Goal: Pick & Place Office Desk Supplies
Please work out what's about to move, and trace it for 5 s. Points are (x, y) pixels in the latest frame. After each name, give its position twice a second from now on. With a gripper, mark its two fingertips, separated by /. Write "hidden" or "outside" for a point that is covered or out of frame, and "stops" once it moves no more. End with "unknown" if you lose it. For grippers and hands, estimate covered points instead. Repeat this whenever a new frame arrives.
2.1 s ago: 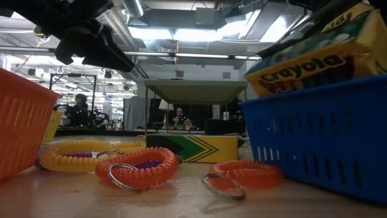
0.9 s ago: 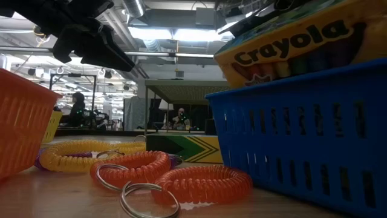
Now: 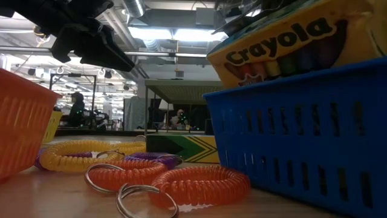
green and yellow crayon box: (192, 149) (192, 149) (192, 149) (192, 149) (192, 149) (192, 149) (210, 148) (231, 149) (237, 150) stops
mesh metal shelf riser: (196, 100) (196, 100) (196, 100) (196, 100) (196, 100) (196, 100) (196, 100) (204, 95) (202, 92) (198, 94) (199, 96)
left gripper: (130, 71)/(135, 65) (130, 71)/(135, 65) (134, 64)/(138, 59) (139, 73)/(144, 69) (145, 83)/(149, 80) (149, 97)/(153, 93) (149, 98)/(153, 94) (149, 99)/(153, 94) (148, 100)/(152, 95) (146, 102)/(150, 97) (142, 105)/(147, 100)
right gripper: (299, 58)/(317, 54) (302, 51)/(320, 48) (290, 54)/(308, 51) (252, 86)/(275, 85) (223, 114)/(250, 114) (228, 126)/(255, 126) (233, 142)/(258, 142) (242, 140)/(267, 140) (238, 127)/(264, 127) (221, 117)/(248, 118) (201, 111)/(227, 112)

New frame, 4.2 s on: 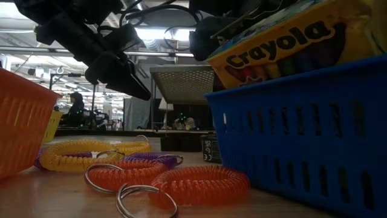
left gripper: (148, 101)/(151, 95) (144, 104)/(149, 98) (141, 107)/(146, 101) (135, 106)/(142, 101) (121, 95)/(130, 93) (119, 92)/(128, 90) (122, 74)/(130, 73) (124, 63)/(130, 61) (126, 88)/(129, 84) (124, 95)/(127, 91) (123, 98)/(125, 94)
right gripper: (233, 121)/(260, 121) (213, 115)/(239, 115) (194, 109)/(219, 110) (182, 105)/(207, 106) (206, 107)/(233, 109) (238, 98)/(262, 99) (266, 83)/(290, 85) (281, 94)/(306, 95) (274, 117)/(300, 117) (263, 133)/(290, 133) (253, 144)/(280, 144)

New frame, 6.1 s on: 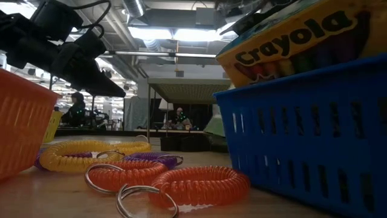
blue plastic basket: (313, 137) (313, 137) (313, 137) (313, 137) (313, 137) (316, 138) (321, 138) (323, 138) (320, 138) stops
yellow Crayola crayon box: (304, 44) (304, 44) (304, 44) (304, 44) (304, 44) (309, 49) (314, 56) (318, 58) (314, 56) stops
green and yellow crayon box: (238, 133) (241, 88) hidden hidden hidden hidden hidden hidden hidden hidden hidden
right gripper: (245, 134)/(269, 134) (264, 75)/(287, 75) (296, 50)/(317, 50) (310, 51)/(331, 51) (314, 59)/(335, 59) (316, 67)/(337, 67) (317, 74)/(338, 74) (317, 76)/(342, 76) (336, 58)/(357, 58) (348, 45)/(369, 45) (320, 73)/(349, 73)

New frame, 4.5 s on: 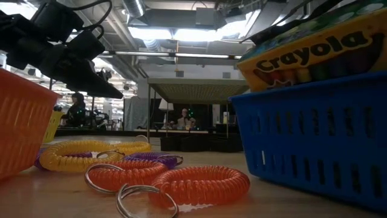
blue plastic basket: (320, 138) (320, 138) (333, 138) (350, 139) (358, 138) (363, 137) stops
yellow Crayola crayon box: (314, 56) (314, 56) (333, 73) (357, 95) (365, 101) (369, 102) stops
mesh metal shelf riser: (200, 99) (200, 99) (200, 99) (200, 99) (200, 99) (200, 99) (200, 99) (200, 99) (212, 99) stops
left gripper: (121, 99)/(123, 96) (120, 99)/(123, 96) (120, 100)/(123, 96) (120, 100)/(123, 96) (120, 100)/(122, 97) (119, 101)/(122, 97) (133, 87)/(136, 83) (157, 62)/(160, 59) (177, 75)/(180, 71) (173, 64)/(175, 55) (172, 67)/(174, 58)
right gripper: (348, 45)/(369, 45) (320, 73)/(349, 73) (337, 96)/(360, 95) (365, 117)/(380, 116) (364, 97)/(382, 96) (357, 67)/(379, 66) (327, 47)/(346, 47) (282, 35)/(293, 33) outside outside outside

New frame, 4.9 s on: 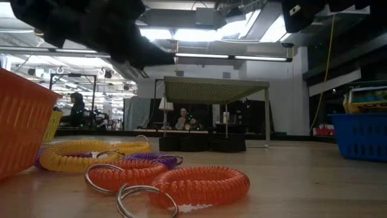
mesh metal shelf riser: (212, 98) (208, 99) (204, 99) stops
yellow coil keychain: (129, 148) (129, 148) (129, 148) (129, 148) (129, 148) (129, 148) (128, 148) (125, 148) (119, 74) (51, 67) hidden
left gripper: (173, 64)/(175, 55) (166, 76)/(169, 69) (159, 88)/(162, 84) (151, 96)/(155, 92) (141, 96)/(145, 92) (132, 112)/(138, 109) (122, 138)/(133, 136) (121, 150)/(131, 148) (120, 79)/(127, 76) (57, 72)/(64, 71) (20, 92)/(30, 90)

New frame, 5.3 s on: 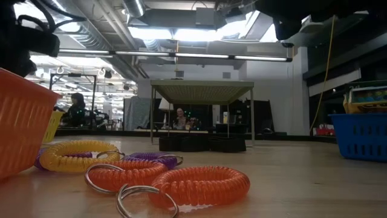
purple coil keychain: (151, 161) (151, 161) (151, 161) (151, 161) (149, 161) (148, 161) (154, 161) (158, 161) (168, 160) (136, 113) (111, 79)
left gripper: (3, 106)/(15, 104) (40, 104)/(56, 106) (82, 93)/(100, 100) (135, 102)/(157, 108) (135, 125)/(157, 128) (135, 149)/(158, 148) (147, 162)/(164, 160) (155, 162)/(168, 160) (164, 160)/(176, 158) (133, 107)/(143, 105) (109, 68)/(117, 66)

